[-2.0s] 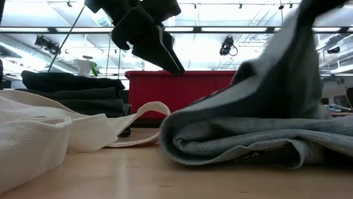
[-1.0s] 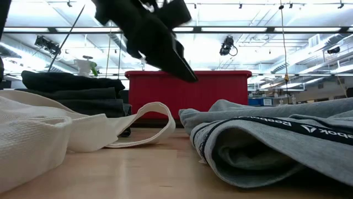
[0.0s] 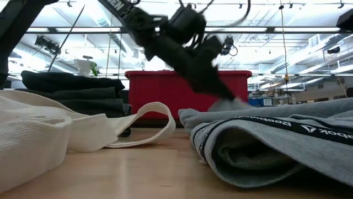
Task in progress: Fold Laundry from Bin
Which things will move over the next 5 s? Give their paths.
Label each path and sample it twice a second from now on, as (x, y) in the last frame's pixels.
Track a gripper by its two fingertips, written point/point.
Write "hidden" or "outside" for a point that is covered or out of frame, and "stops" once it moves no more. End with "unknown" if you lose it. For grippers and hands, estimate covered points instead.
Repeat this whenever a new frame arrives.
gray Reebok garment: (281, 140) (281, 136) (282, 138) (282, 138) (282, 138) (283, 138) (282, 143) (281, 146) (281, 145) (280, 139) (279, 133)
robot's left gripper: (231, 100)/(233, 99) (254, 71)/(255, 71) (253, 69)/(258, 68) (205, 107)/(200, 110) (196, 108)/(178, 113) (222, 115)/(213, 113) (210, 143)/(191, 139) (213, 87)/(194, 71) (220, 95)/(216, 94) (215, 96)/(206, 93) (196, 133)/(189, 136)
robot's right gripper: outside outside outside (328, 63)/(313, 63) (252, 106)/(251, 102) (229, 115)/(229, 113) (237, 123)/(239, 120) (233, 78)/(233, 78) (331, 85)/(318, 91) outside outside

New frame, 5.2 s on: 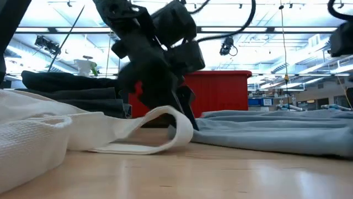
gray Reebok garment: (279, 132) (288, 126) (296, 128) (298, 129) (301, 129) (301, 130) (293, 130) (283, 131) (279, 132) (281, 134) (286, 135)
robot's left gripper: (196, 134)/(186, 132) (207, 93)/(191, 86) (203, 95)/(182, 91) (246, 81)/(239, 77) (272, 126)/(274, 133) (263, 143)/(263, 150) (246, 141)/(241, 145) (210, 145)/(197, 155) (224, 88)/(212, 84) (235, 116)/(238, 121) (225, 97)/(224, 97)
robot's right gripper: outside outside outside outside (315, 83)/(313, 84) (271, 119)/(273, 115) (264, 106)/(263, 104) (311, 103)/(301, 104) (336, 144)/(317, 140) outside/(341, 159) outside

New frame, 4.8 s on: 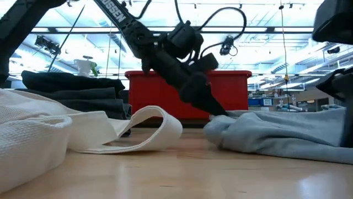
gray Reebok garment: (286, 135) (287, 135) (288, 136) (268, 135) (265, 135) (265, 135) (265, 135) (265, 135) (264, 129) (261, 128) (260, 129)
robot's left gripper: (226, 114)/(229, 116) (238, 71)/(229, 64) (249, 122)/(237, 131) (195, 135)/(172, 128) (225, 66)/(217, 54) (221, 93)/(218, 82) (224, 92)/(225, 95) (196, 94)/(196, 103) (187, 58)/(187, 62) (192, 57)/(191, 59) (205, 103)/(206, 106)
robot's right gripper: outside outside/(342, 53) outside outside (331, 79)/(328, 82) (255, 105)/(258, 102) (240, 125)/(241, 123) (249, 135)/(249, 135) (240, 94)/(239, 94) (284, 117)/(284, 116) (305, 139)/(292, 138)

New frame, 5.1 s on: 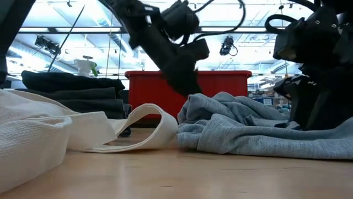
gray Reebok garment: (260, 129) (260, 129) (260, 129) (251, 117) (260, 131) (258, 133) (255, 132) (262, 130) (277, 127) (291, 125) (292, 125)
robot's left gripper: (205, 107)/(207, 107) (220, 108)/(224, 100) (227, 119)/(229, 116) (218, 55)/(217, 55) (195, 121)/(192, 122) (205, 118)/(174, 115) (169, 67)/(118, 45) (221, 56)/(200, 48) (257, 127)/(252, 125) (301, 101)/(301, 90) (264, 47)/(245, 40)
robot's right gripper: (307, 138)/(291, 137) (301, 137)/(286, 135) (298, 136)/(283, 133) (290, 133)/(277, 130) (291, 125)/(280, 124) (337, 102)/(326, 104) (333, 73)/(321, 79) (297, 105)/(291, 104) outside (343, 124)/(341, 117) (322, 83)/(321, 79)

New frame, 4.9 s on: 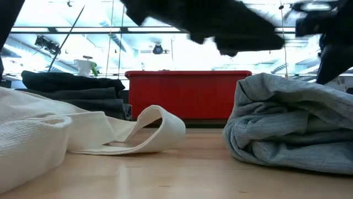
gray Reebok garment: (292, 125) (292, 125) (292, 123) (299, 114) (293, 103) (290, 99) (285, 112) (279, 121) stops
robot's left gripper: (294, 37)/(287, 21) (239, 102)/(210, 122) (249, 130)/(214, 156) (250, 134)/(247, 135) outside (261, 46)/(261, 46) (258, 73)/(258, 73) (253, 97)/(253, 96) (227, 62)/(222, 65) (243, 90)/(222, 120) (252, 73)/(220, 115)
robot's right gripper: (320, 87)/(321, 81) (324, 90)/(321, 92) (331, 100)/(328, 103) outside/(340, 77) (296, 110)/(293, 111) (308, 141)/(304, 143) (332, 124)/(332, 125) outside outside outside outside/(351, 77)

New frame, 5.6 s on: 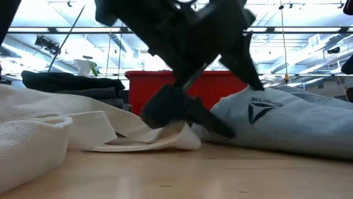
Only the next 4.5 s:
gray Reebok garment: (281, 123) (250, 115) (218, 106) (186, 98) (182, 100) (177, 100) (161, 84) (134, 56) (109, 59) (84, 62)
robot's left gripper: (263, 86)/(234, 132) (237, 116)/(232, 125) (199, 86)/(197, 89) (183, 67)/(181, 68) (179, 75)/(178, 77) (175, 76)/(174, 77) (172, 64)/(170, 66) (147, 28)/(144, 29) (109, 21)/(106, 22) (92, 34)/(90, 35)
robot's right gripper: (347, 72)/(346, 73) (340, 26)/(338, 28) (285, 58)/(283, 59) (244, 51)/(243, 51) (200, 54)/(198, 61) (176, 116)/(180, 117) (171, 103)/(173, 103) (127, 57)/(129, 58) (113, 33)/(114, 34) (85, 47)/(87, 47)

